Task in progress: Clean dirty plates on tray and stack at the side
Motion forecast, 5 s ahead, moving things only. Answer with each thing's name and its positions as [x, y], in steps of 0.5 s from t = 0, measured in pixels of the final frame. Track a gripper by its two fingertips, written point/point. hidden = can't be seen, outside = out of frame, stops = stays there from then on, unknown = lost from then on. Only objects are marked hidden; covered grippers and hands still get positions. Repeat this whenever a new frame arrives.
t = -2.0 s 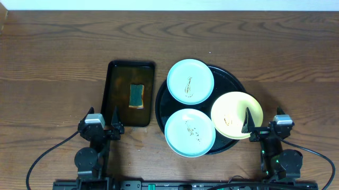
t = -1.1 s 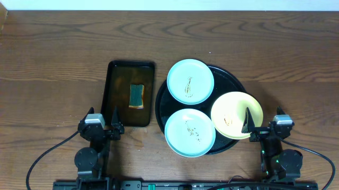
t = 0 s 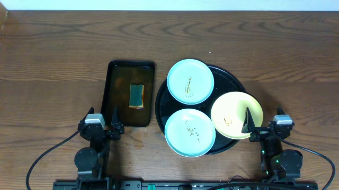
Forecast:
robot's left gripper: [94, 109]/[116, 108] [94, 109]/[116, 108] [94, 109]/[116, 108] [97, 111]/[118, 110] [96, 103]/[118, 101] [99, 92]/[119, 89] [121, 87]/[139, 86] [129, 95]/[141, 95] [135, 95]/[136, 95] [135, 96]/[136, 96] [133, 89]/[134, 89]
robot's right gripper: [248, 108]/[276, 107] [248, 108]/[276, 107] [246, 109]/[274, 109] [246, 105]/[273, 106] [244, 99]/[271, 101] [247, 99]/[274, 102] stops

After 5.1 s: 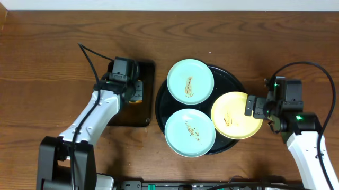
green and orange sponge: [136, 93] [136, 99] [135, 93] [134, 80] [132, 70] [131, 65] [133, 78] [143, 100] [180, 104] [216, 109] [232, 109]
yellow plate: [237, 115] [237, 115] [235, 113] [232, 109] stops
robot's left gripper: [133, 90]/[134, 90] [134, 98]/[135, 98] [133, 92]/[134, 92] [131, 82]/[132, 82] [127, 63]/[128, 63] [127, 63]/[128, 63] [131, 82]/[132, 82] [137, 92]/[137, 92] [184, 83]/[185, 84] [230, 102]/[231, 102] [231, 111]/[232, 111]
robot's right gripper: [248, 101]/[276, 105] [255, 108]/[274, 113] [252, 113]/[259, 114] [255, 112]/[255, 112] stops

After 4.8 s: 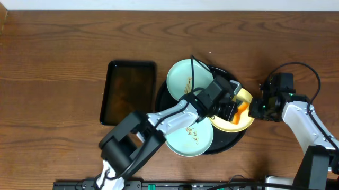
green and orange sponge: [238, 112] [224, 104] [218, 101] [177, 91] [138, 86] [130, 85] stops
yellow plate: [231, 109] [230, 109] [229, 110] [230, 110] [230, 109] [236, 102] [243, 92] [235, 83] [234, 79] [265, 82] [290, 88]
robot's left gripper: [237, 110]/[238, 110] [218, 99]/[218, 99] [218, 99]/[219, 99] [175, 88]/[175, 88] [129, 81]/[130, 80] [126, 81]/[127, 81] stops
robot's right gripper: [254, 112]/[254, 112] [254, 113]/[254, 113] [253, 113]/[253, 113] [254, 114]/[255, 114] [254, 112]/[254, 112] [267, 101]/[267, 101] [269, 90]/[269, 90] [254, 85]/[254, 85] [254, 82]/[254, 82] [292, 85]/[292, 85] [316, 103]/[316, 103]

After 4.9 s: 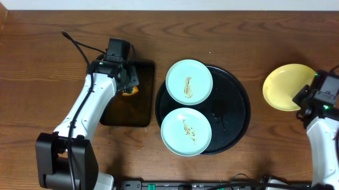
green and orange sponge: [130, 85] [130, 85] [133, 82] [157, 71] [175, 78] [193, 85] [198, 96] [186, 91] [173, 87] [161, 83] [140, 82]
yellow plate: [290, 87] [288, 94] stops
light blue plate: [189, 82] [189, 82] [189, 82] [189, 82] [190, 84] [191, 90] [191, 90] [192, 90] [193, 91] [194, 91] [213, 81]
robot's left gripper: [126, 81]/[127, 81] [126, 81]/[127, 81] [129, 79]/[130, 78] [156, 69]/[157, 69] [176, 72]/[177, 72] [191, 83]/[192, 83] [197, 94]/[198, 94] [191, 90]/[192, 90] [179, 87]/[180, 87] [155, 79]/[156, 79] [128, 77]/[129, 77]
robot's right gripper: [315, 100]/[315, 100] [307, 100]/[311, 106] [267, 77]/[275, 82] [214, 81]/[225, 81] [210, 86]/[214, 86] [212, 89]/[212, 89] [212, 89]/[212, 89] [212, 90]/[212, 90] [212, 90]/[212, 90] [218, 88]/[218, 88] [242, 72]/[242, 72]

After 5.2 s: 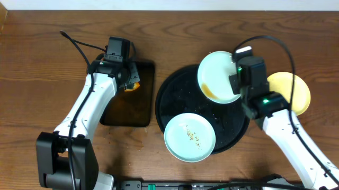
green and orange sponge: [131, 81] [131, 81] [131, 82] [131, 83] [131, 83] [131, 83] [131, 83] [131, 84] [131, 84] [143, 85] [173, 90]
light blue plate: [220, 77] [212, 71] [220, 69] [251, 72] [270, 83] [289, 94] stops
light blue plate: [190, 137] [190, 137] [190, 137] [190, 137] [190, 137] [190, 137] [190, 137] [190, 137] [190, 133] [192, 117] [195, 112]
robot's left gripper: [127, 77]/[128, 77] [127, 77]/[128, 77] [127, 77]/[128, 77] [127, 79]/[128, 78] [127, 79]/[128, 78] [127, 79]/[128, 78] [127, 79]/[128, 78] [127, 79]/[128, 79] [127, 80]/[128, 80] [135, 81]/[136, 81] [176, 88]/[177, 88]
robot's right gripper: [245, 69]/[245, 69] [228, 68]/[228, 68] [238, 67]/[238, 67] [280, 72]/[280, 72] [316, 93]/[316, 93] [304, 86]/[314, 96] [238, 97]/[250, 103] [208, 131]/[220, 131] [211, 136]/[212, 136] [217, 109]/[217, 109] [219, 113]/[219, 113]

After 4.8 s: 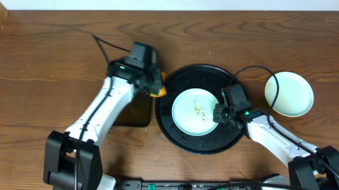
green and orange sponge: [158, 85] [197, 98] [208, 108] [209, 117] [192, 102] [161, 94] [130, 85] [124, 85] [121, 85] [120, 85] [121, 89]
light blue plate: [195, 112] [195, 112] [195, 112] [195, 112] [195, 112] [198, 105] [200, 99] [225, 77] [230, 70] [256, 73] [286, 82]
robot's left gripper: [158, 83]/[159, 83] [196, 97]/[197, 97] [208, 107]/[209, 106] [209, 115]/[210, 115] [188, 100]/[189, 100] [168, 89]/[169, 89] [124, 81]/[125, 80] [116, 81]/[117, 80] [116, 81]/[117, 80] [116, 79]/[117, 79] [120, 87]/[121, 87]
robot's right gripper: [219, 112]/[219, 112] [219, 113]/[219, 113] [219, 113]/[219, 113] [219, 113]/[219, 113] [219, 113]/[219, 113] [219, 110]/[219, 110] [225, 92]/[225, 92] [257, 67]/[257, 67] [238, 65]/[238, 65] [284, 69]/[284, 69] [315, 91]/[315, 91]

